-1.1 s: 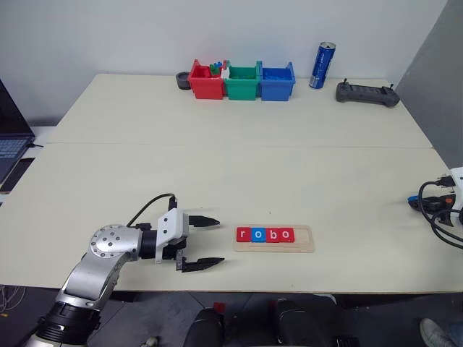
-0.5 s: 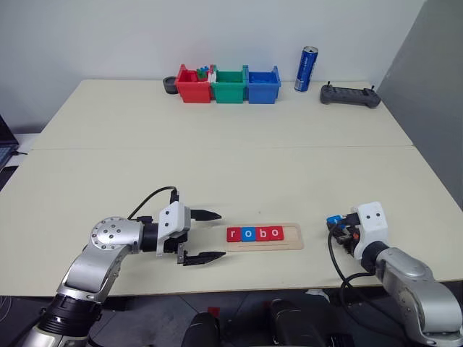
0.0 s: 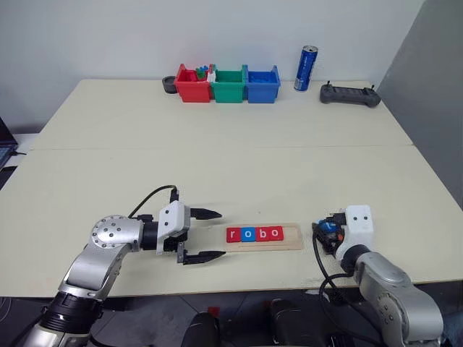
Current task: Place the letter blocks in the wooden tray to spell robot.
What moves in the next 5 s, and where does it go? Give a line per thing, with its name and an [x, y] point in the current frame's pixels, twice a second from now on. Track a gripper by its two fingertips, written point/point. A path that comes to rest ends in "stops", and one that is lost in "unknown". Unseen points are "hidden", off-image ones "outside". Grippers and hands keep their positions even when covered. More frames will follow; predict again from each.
blue letter t block: [328, 226] [334, 228] [333, 227] [328, 229] [311, 231] [300, 234] [297, 234] [297, 234] [294, 234] [291, 234] [289, 234]
left gripper: [222, 215]/[226, 252] [218, 225]/[219, 262] [217, 220]/[218, 257] [216, 223]/[217, 260] [216, 224]/[217, 262] [215, 226]/[216, 263] [215, 227]/[216, 264] [215, 229]/[217, 265] [217, 226]/[219, 263] [218, 224]/[221, 261] [218, 222]/[221, 259]
right gripper: [327, 219]/[315, 226] [346, 189]/[322, 206] [338, 214]/[333, 244] [325, 219]/[325, 247] [309, 222]/[310, 243] [298, 223]/[299, 242] [296, 215]/[298, 243] [303, 212]/[304, 238] [300, 219]/[301, 238] [298, 226]/[298, 237] [297, 230]/[297, 236]

